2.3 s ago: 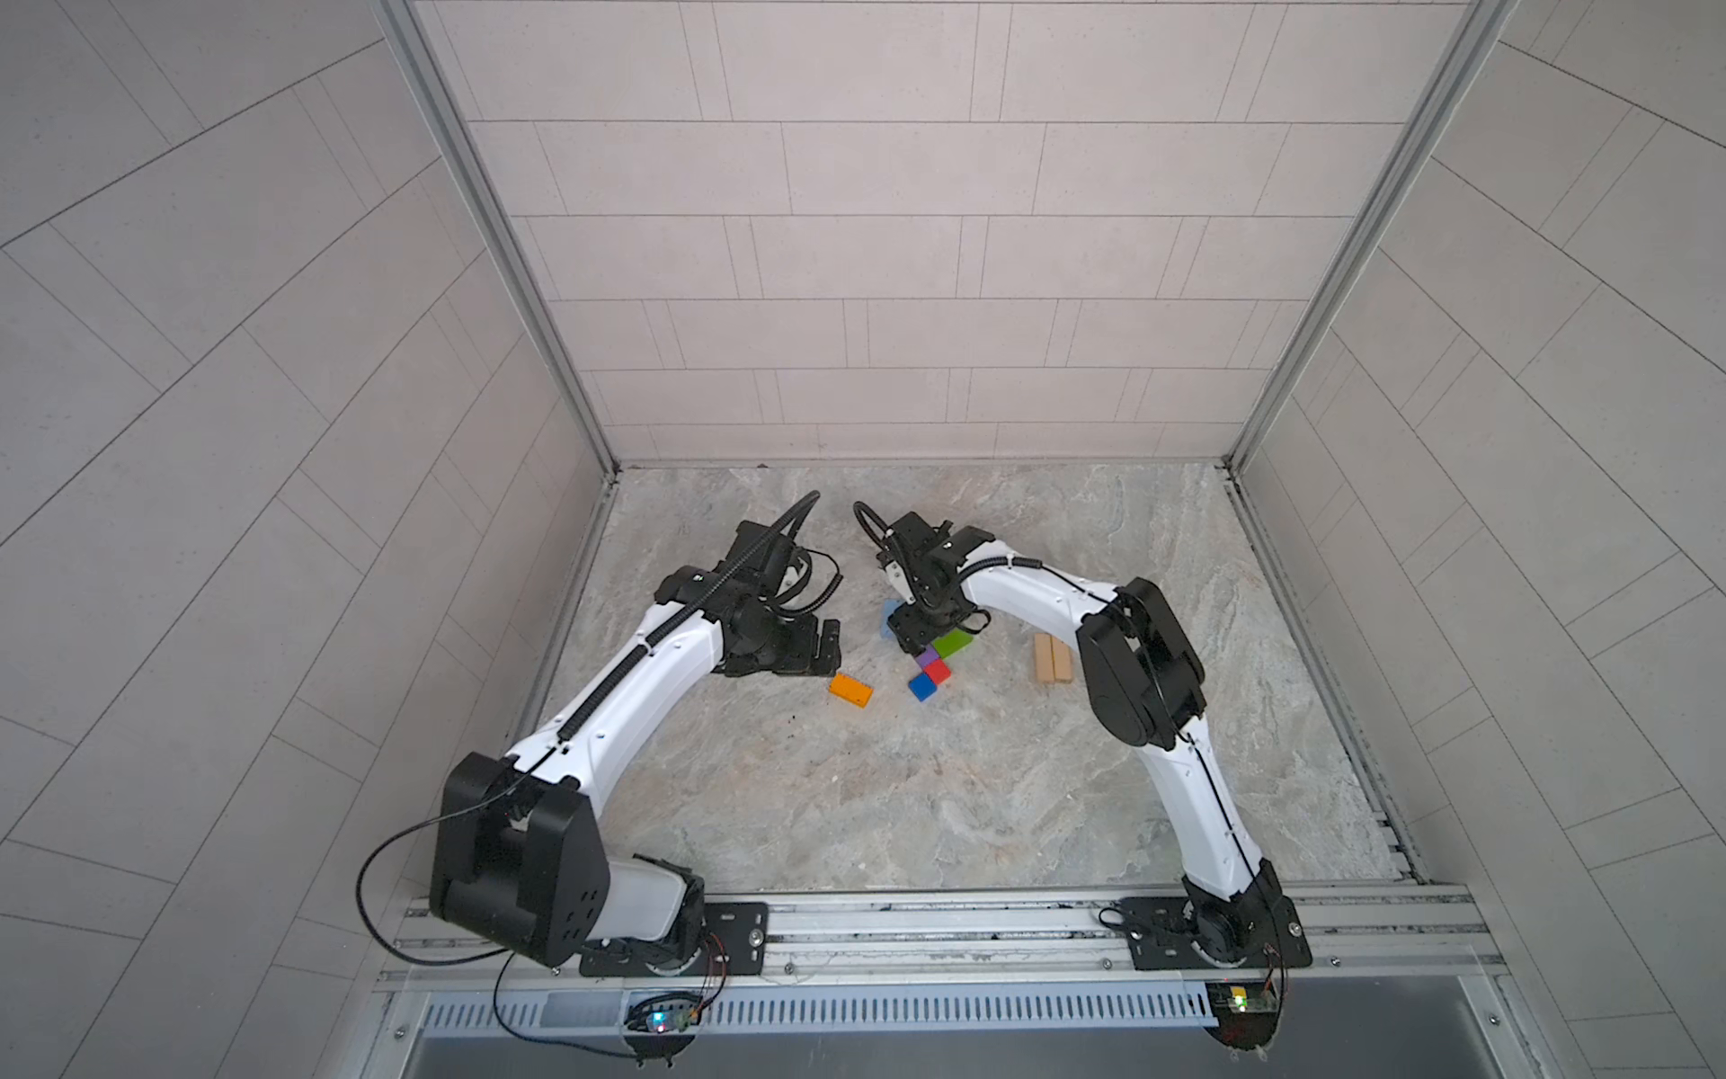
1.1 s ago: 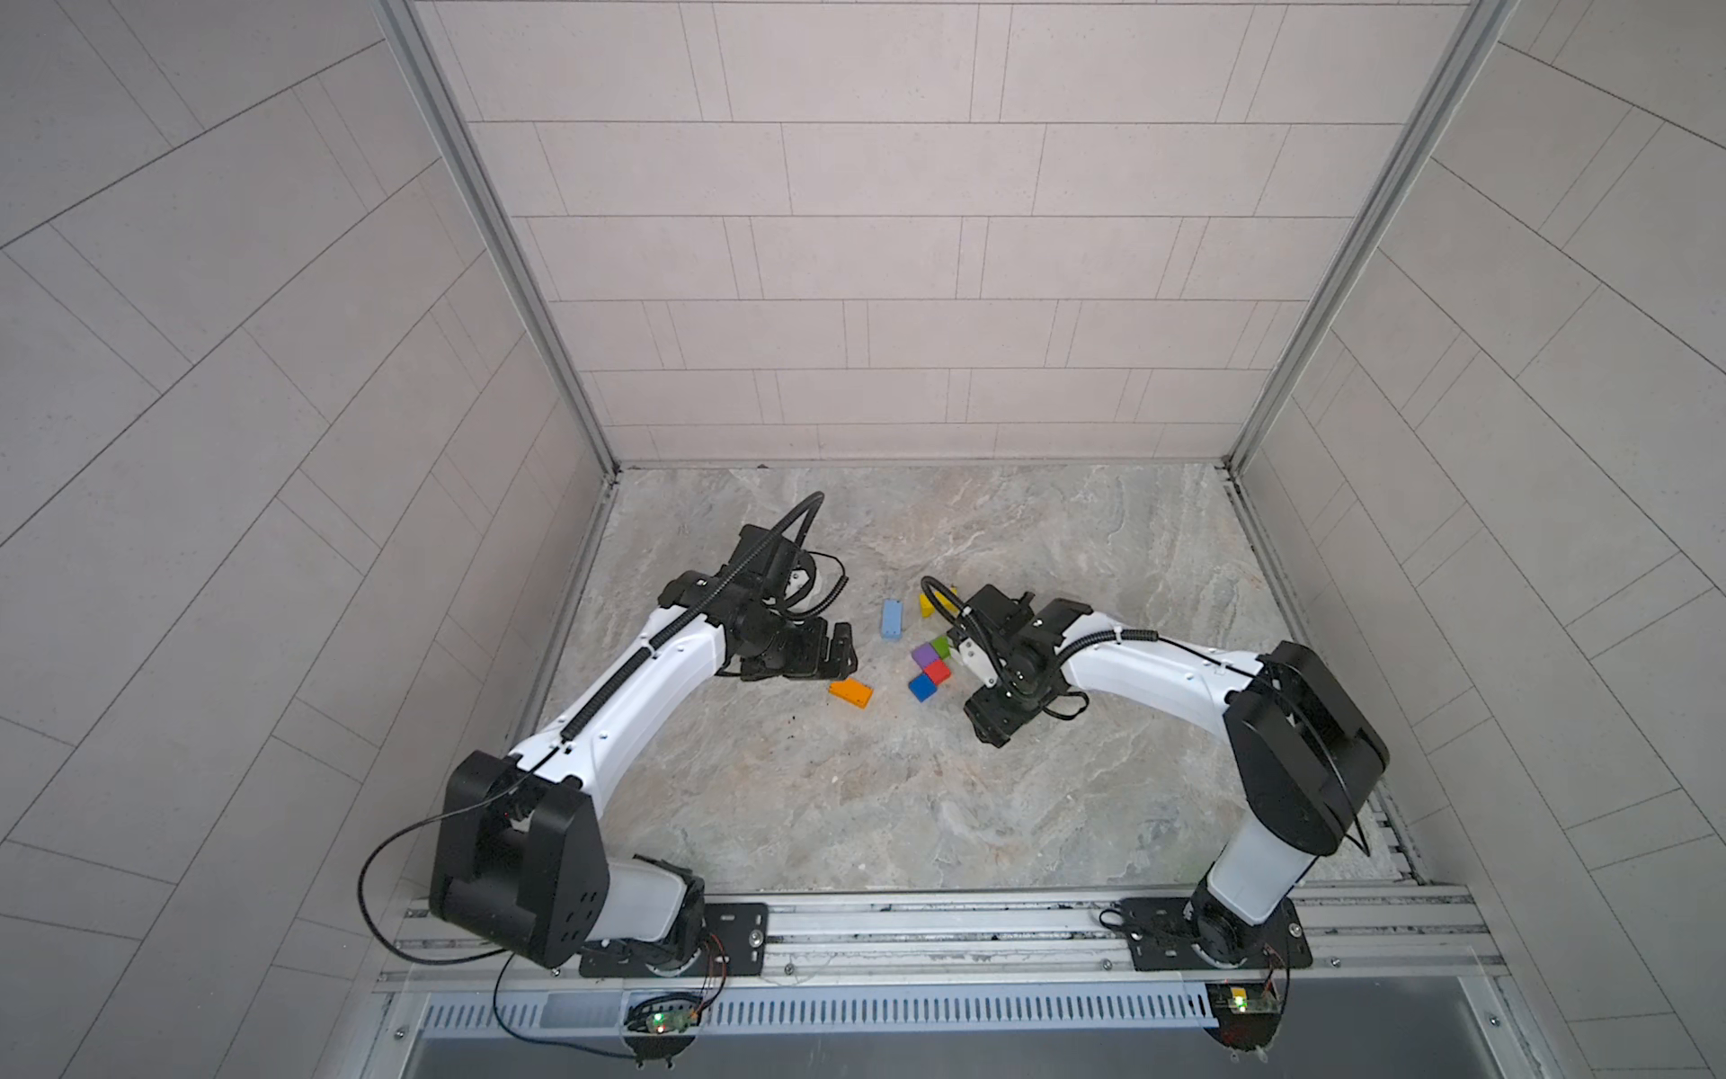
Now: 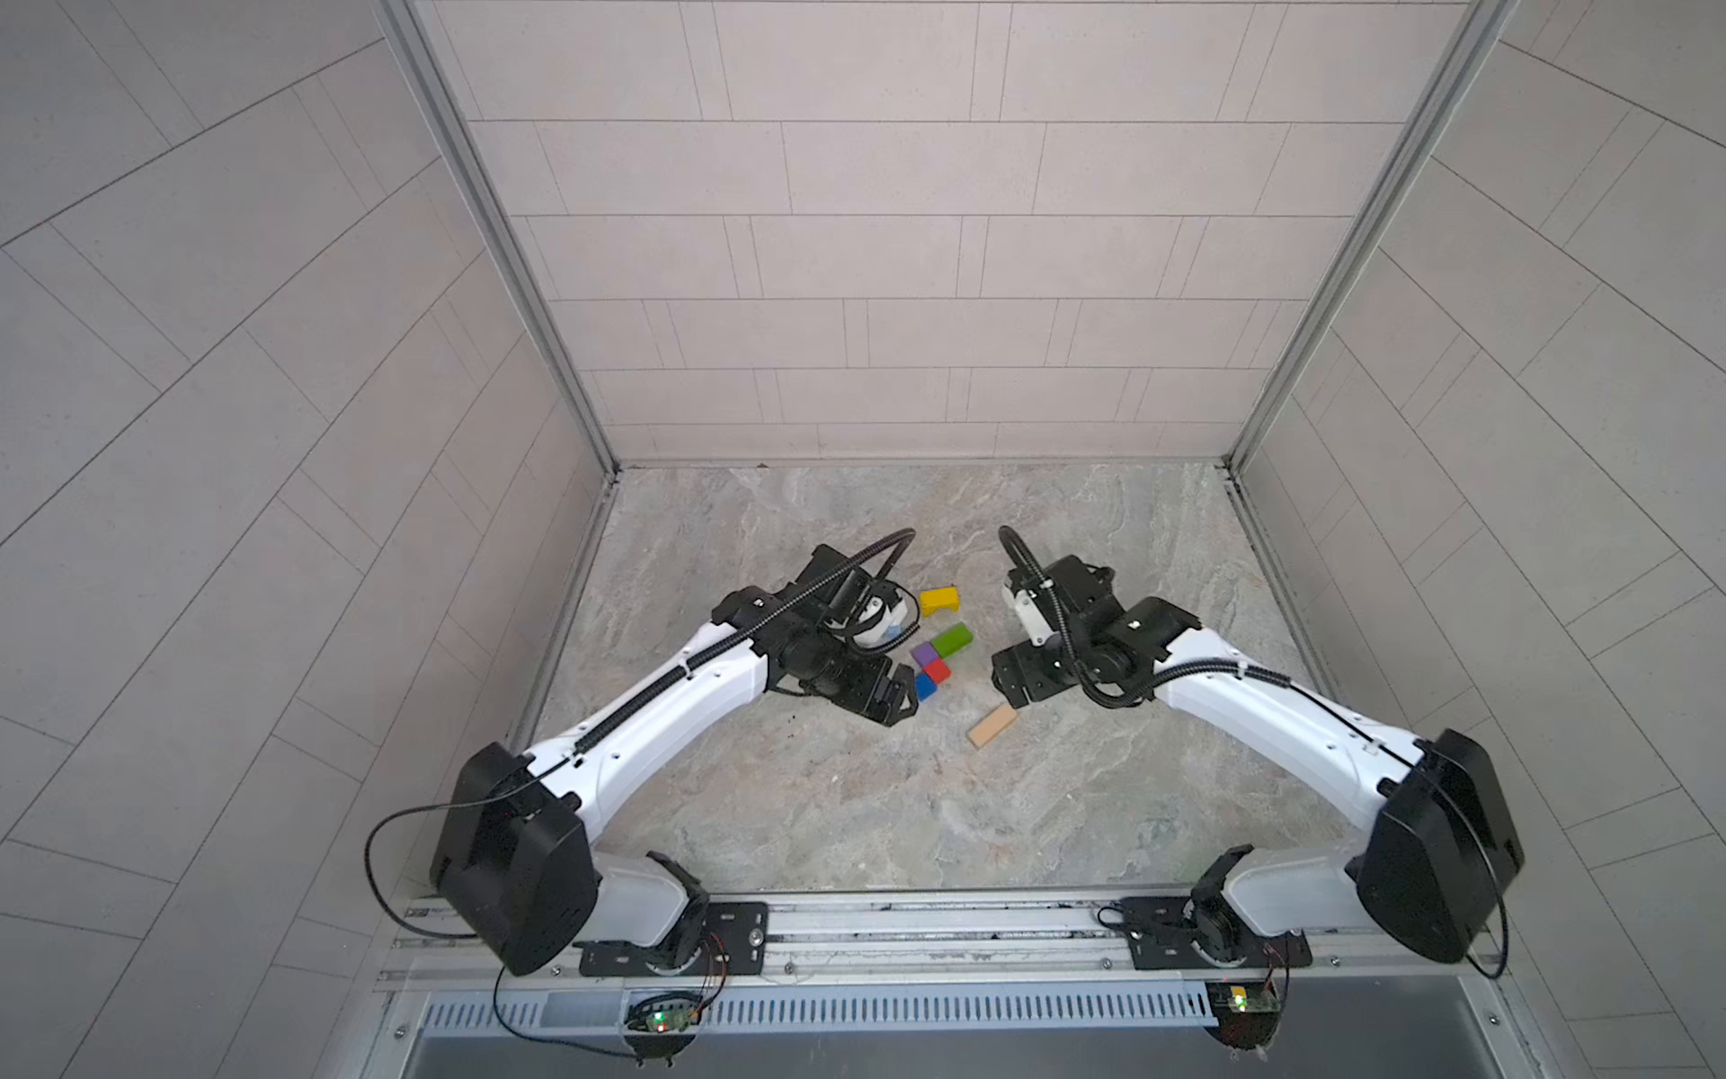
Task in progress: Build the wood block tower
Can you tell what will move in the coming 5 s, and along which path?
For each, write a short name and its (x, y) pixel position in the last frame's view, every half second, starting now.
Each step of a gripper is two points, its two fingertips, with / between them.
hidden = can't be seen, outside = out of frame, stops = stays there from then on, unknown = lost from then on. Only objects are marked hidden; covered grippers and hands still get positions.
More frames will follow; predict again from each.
natural wood block: (990, 723) (990, 723) hidden hidden hidden (976, 682) (998, 666) (1020, 653) stops
left gripper: (895, 720)/(914, 680) (956, 723)/(978, 686) (987, 745)/(1011, 715) (989, 738)/(1004, 712) (999, 732)/(989, 715) (989, 691)/(971, 680) (1009, 665)/(990, 660) (1031, 650)/(1012, 651) stops
right gripper: (995, 672)/(1014, 704) (1066, 660)/(1075, 689) (1092, 674)/(1106, 701) (1106, 682)/(1119, 709) (1106, 680)/(1119, 707) (1108, 666)/(1119, 690) (1099, 645)/(1112, 668) stops

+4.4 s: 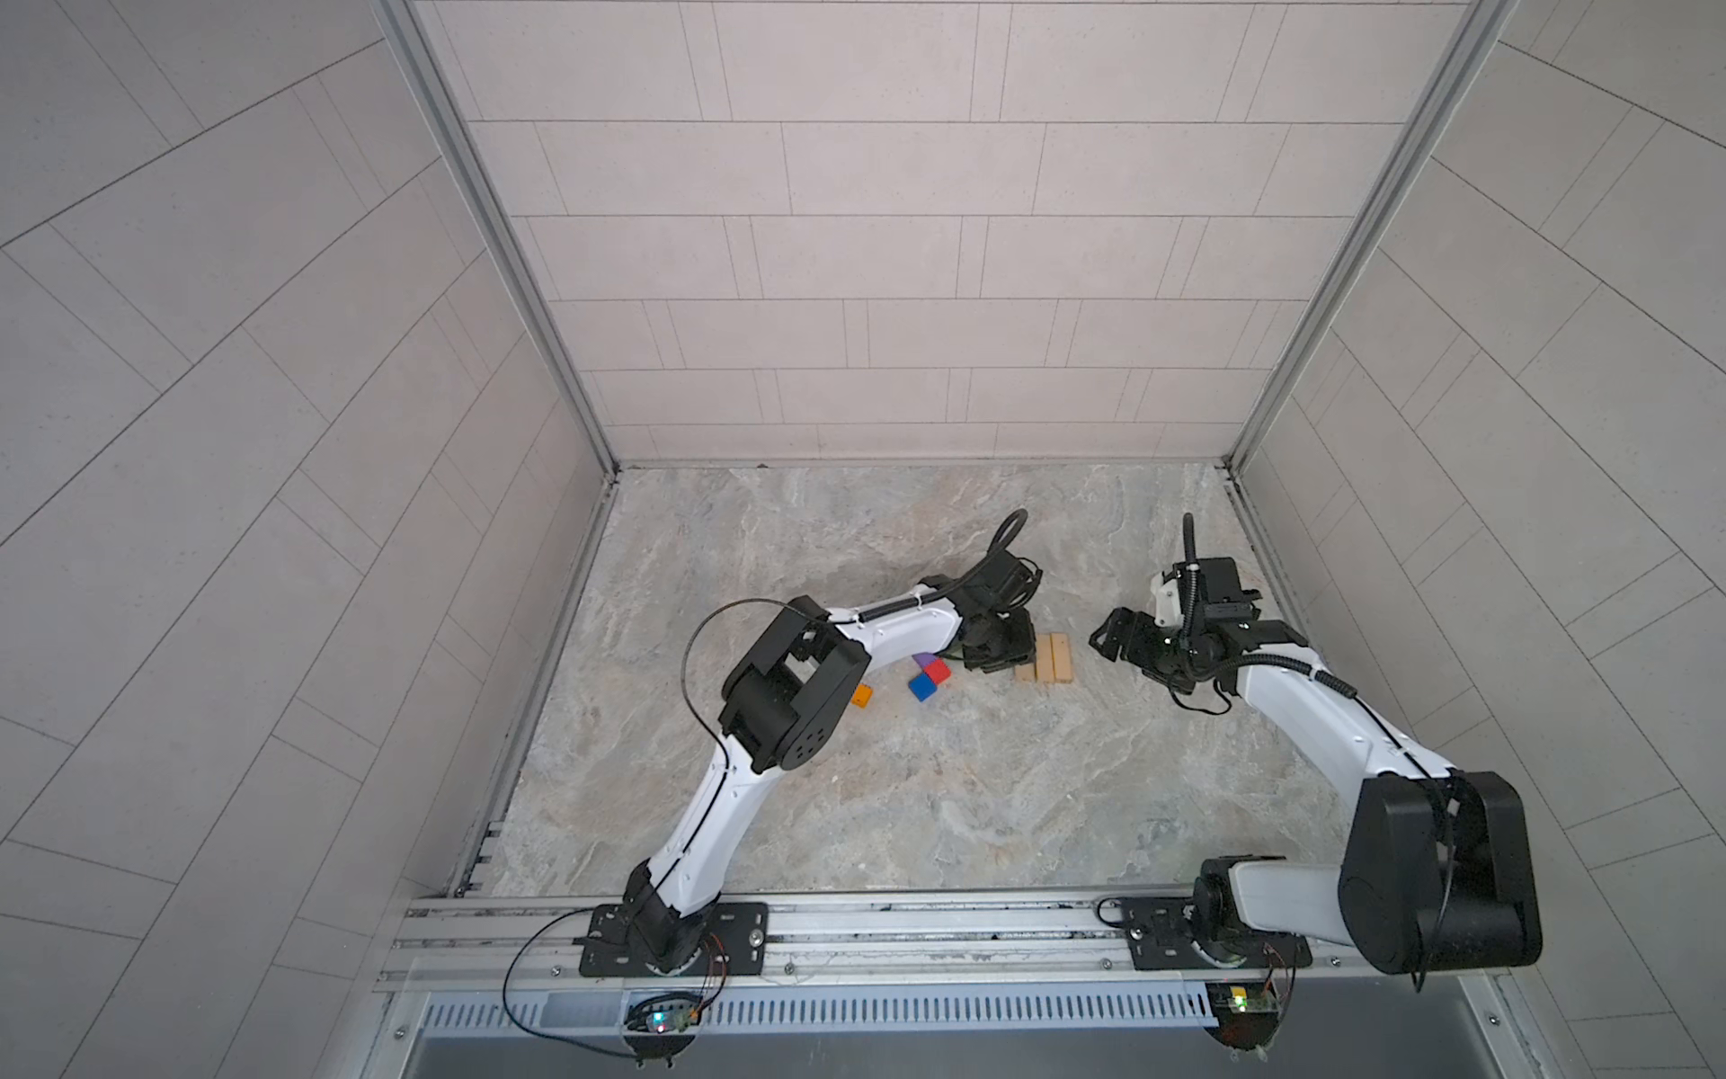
left gripper: (1036, 653)/(1017, 655) (1034, 655)/(1015, 657) (1024, 658)/(1011, 651) (1011, 663)/(1009, 637) (1013, 672)/(1019, 645) (1016, 672)/(1022, 645) (1019, 670)/(1024, 643) (1019, 669)/(1025, 642) (1019, 669)/(1025, 642) (1014, 650)/(1019, 618) (932, 639)/(935, 599)
right gripper: (1092, 637)/(1106, 658) (1088, 640)/(1104, 662) (1089, 636)/(1101, 658) (1094, 623)/(1096, 647) (1084, 623)/(1086, 647) (1073, 627)/(1076, 652) (1069, 630)/(1072, 653) (1068, 631)/(1071, 653) (1068, 631)/(1071, 653) (1076, 607)/(1076, 634) (1018, 624)/(1026, 652)

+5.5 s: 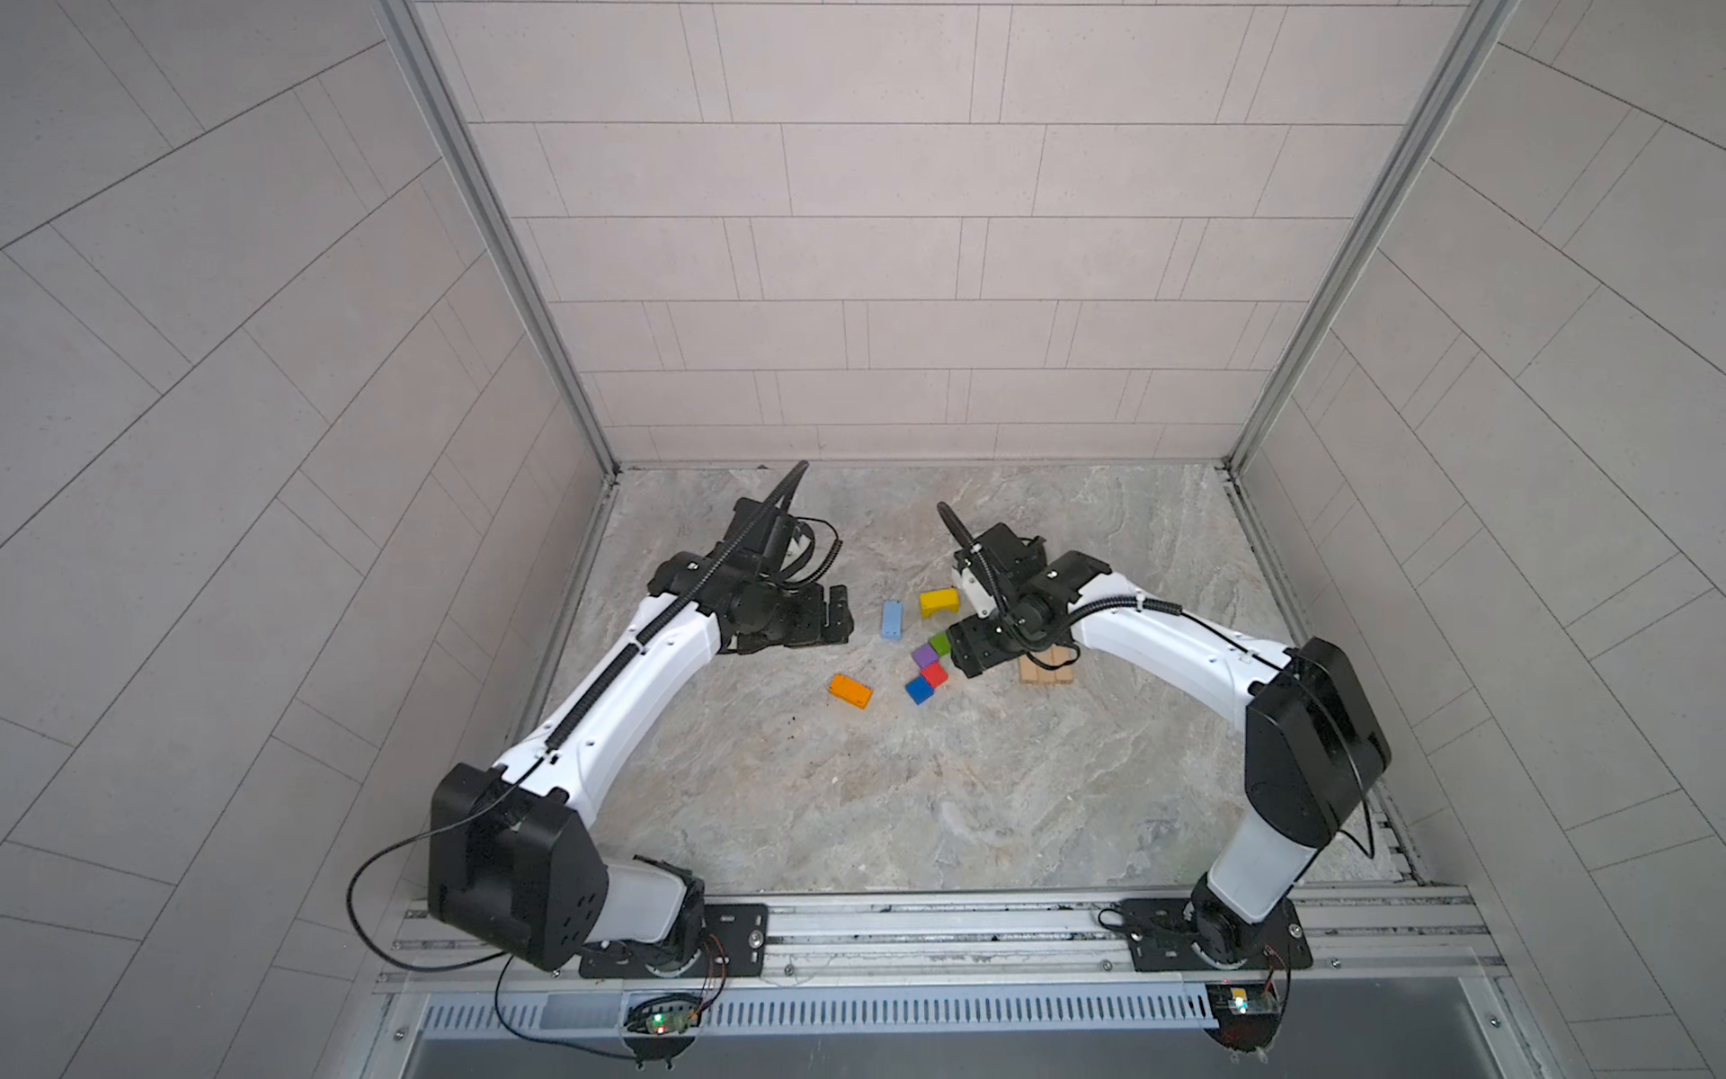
left gripper: (847, 639)/(844, 593) (806, 642)/(793, 602) (837, 663)/(833, 623) (866, 684)/(879, 647) (865, 699)/(879, 664) (859, 702)/(873, 670) (850, 704)/(864, 674) (847, 699)/(858, 679) (859, 686)/(868, 667) (938, 645)/(941, 623) (1007, 632)/(1007, 613)
right gripper: (952, 645)/(966, 674) (879, 664)/(903, 693) (907, 666)/(931, 695) (985, 653)/(1007, 680) (1009, 653)/(1030, 680) (1010, 653)/(1032, 681) (1011, 653)/(1033, 682) (1011, 658)/(1033, 685) (1019, 661)/(1040, 690) (1063, 661)/(1076, 691) (1081, 662)/(1101, 689)

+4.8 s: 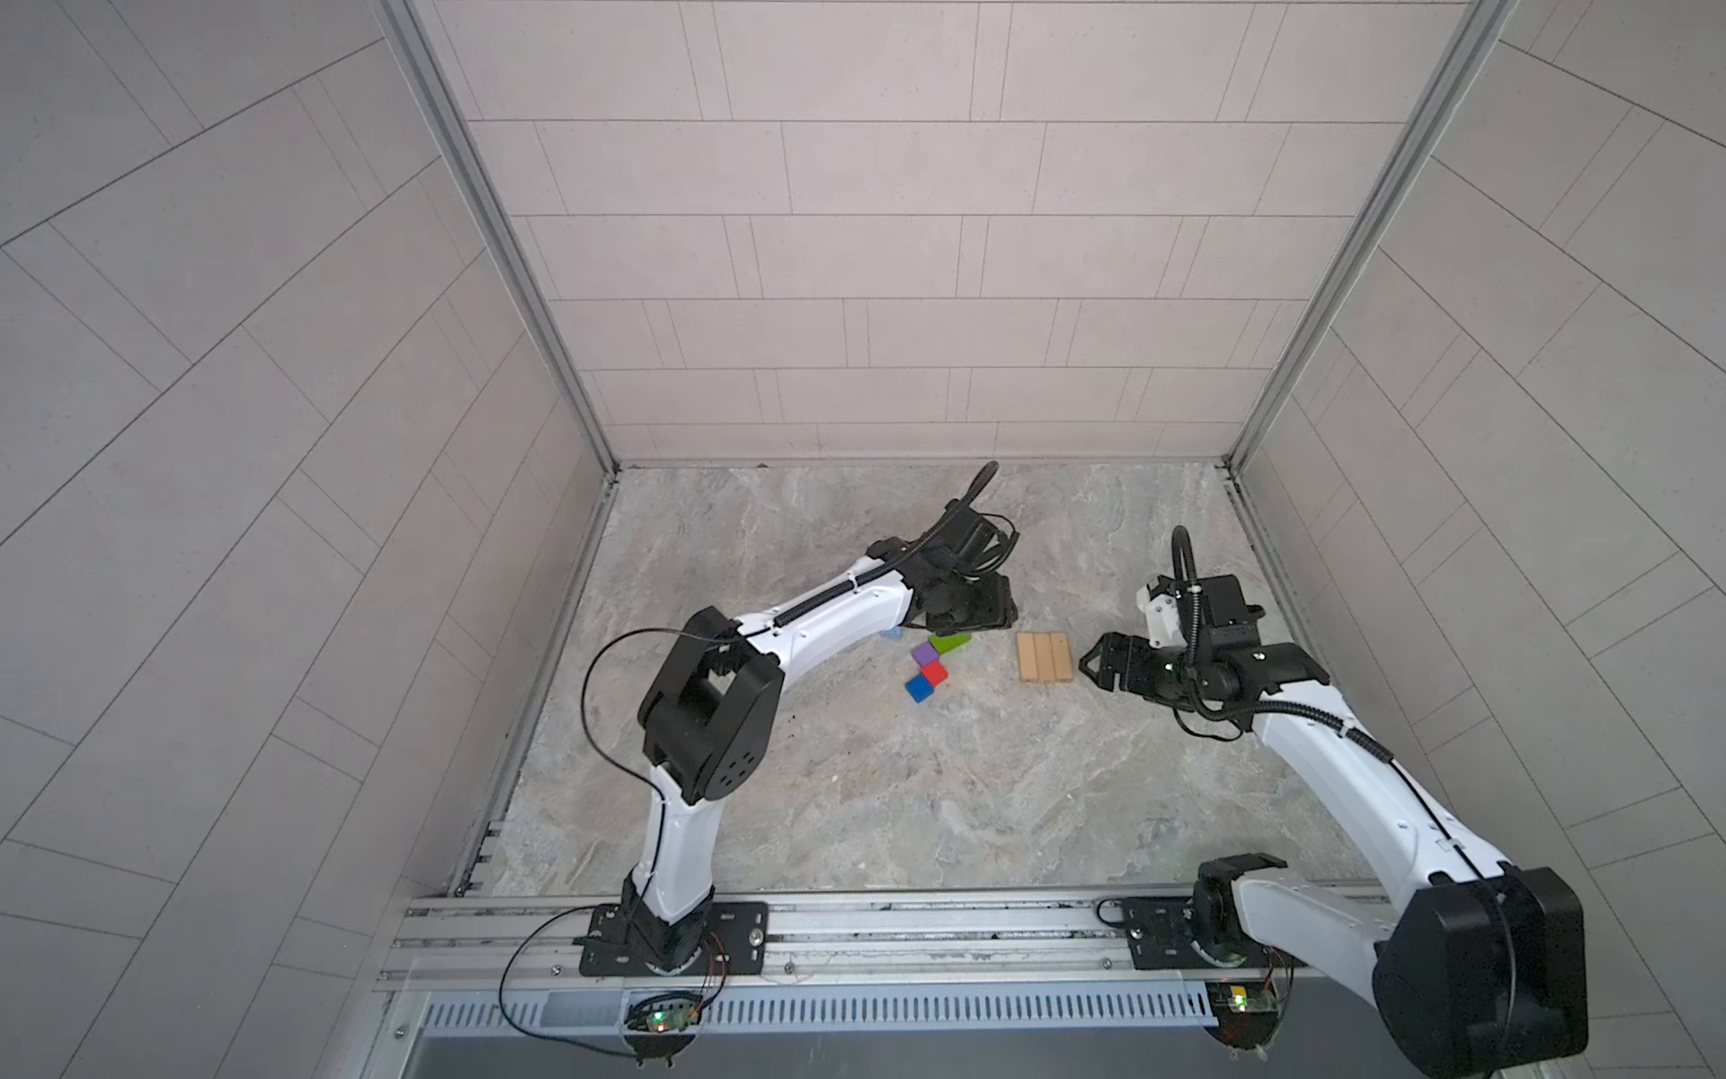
left gripper: (998, 629)/(998, 610) (1027, 640)/(1025, 621) (1043, 648)/(1040, 629) (1045, 652)/(1042, 633) (1044, 653)/(1041, 634) (1044, 653)/(1041, 634) (1044, 655)/(1041, 630) (1048, 649)/(1044, 619) (1053, 641)/(1048, 607) (999, 639)/(991, 603) (929, 639)/(918, 602)
right gripper: (1079, 661)/(1098, 688) (1086, 665)/(1109, 692) (1093, 670)/(1117, 696) (1095, 672)/(1119, 699) (1096, 671)/(1120, 698) (1097, 670)/(1121, 697) (1098, 671)/(1122, 698) (1100, 670)/(1123, 696) (1103, 667)/(1124, 694) (1062, 651)/(1080, 679) (1010, 633)/(1024, 662)

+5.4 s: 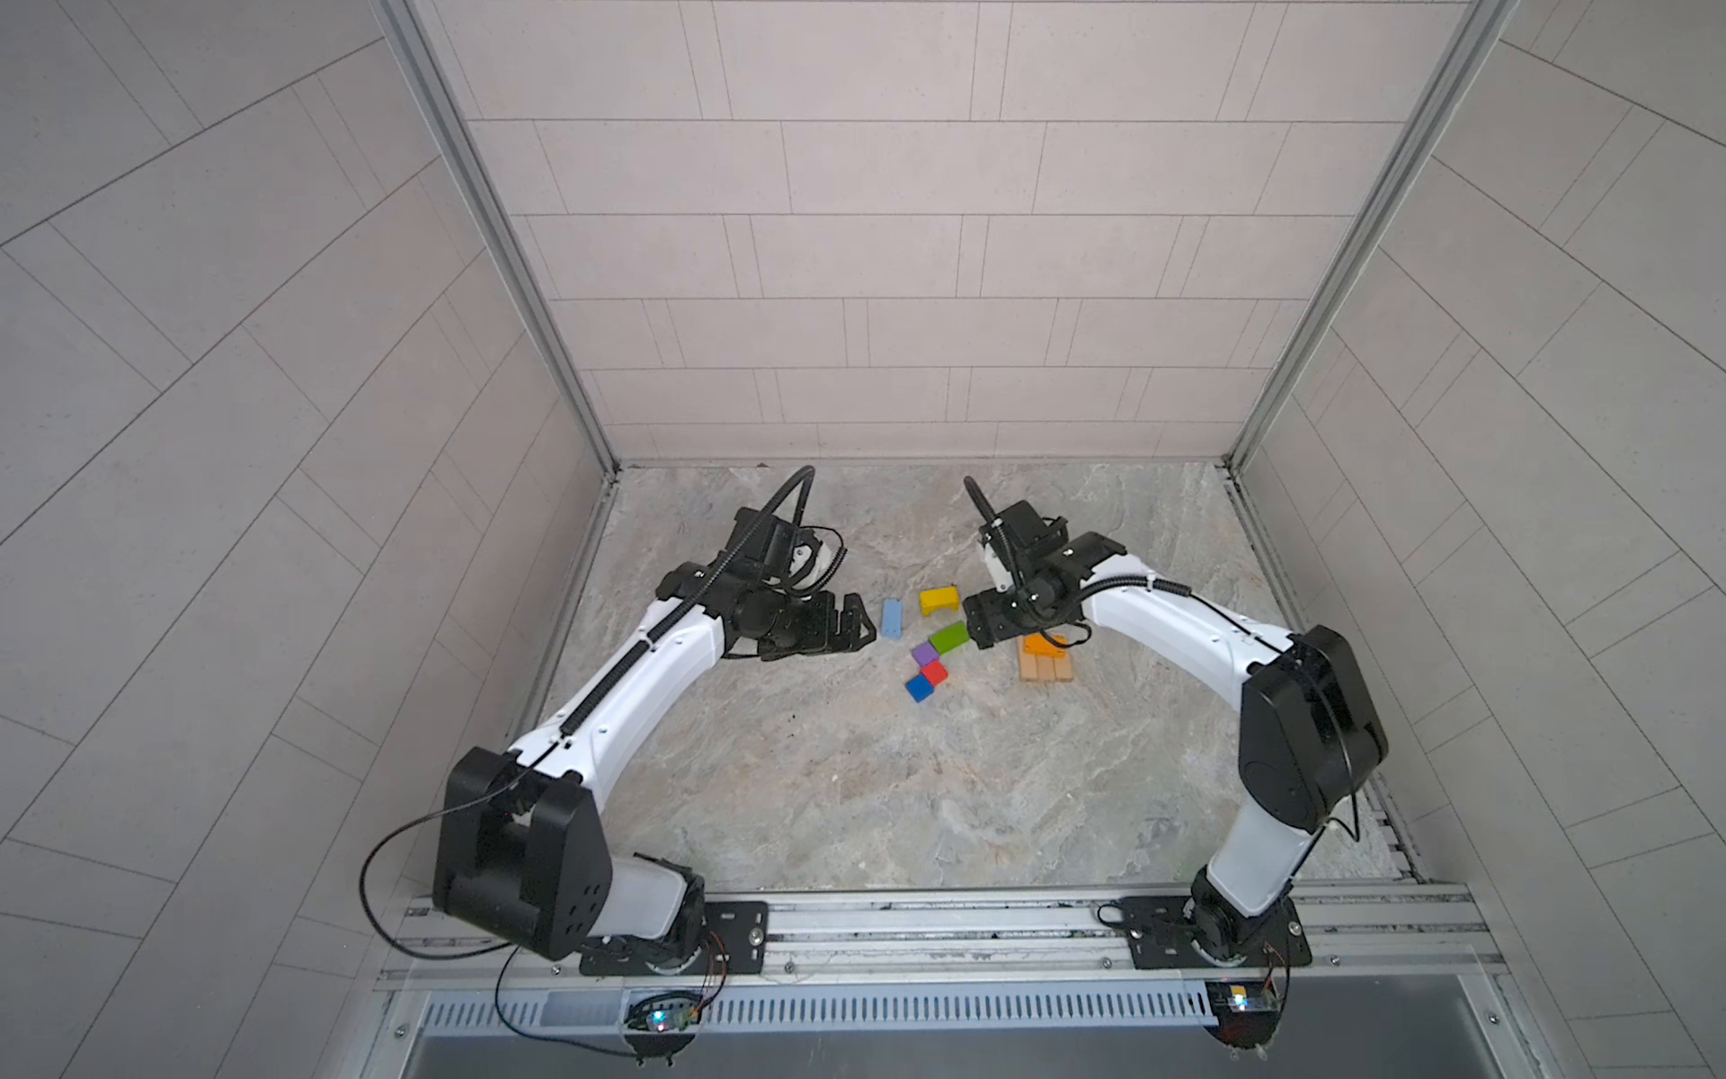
right gripper: (968, 618)/(979, 647) (941, 630)/(954, 659) (936, 631)/(949, 660) (938, 631)/(950, 655) (942, 631)/(953, 649) (947, 632)/(957, 649) (976, 637)/(983, 656) (1013, 652)/(1017, 671) (1028, 661)/(1030, 680) stops

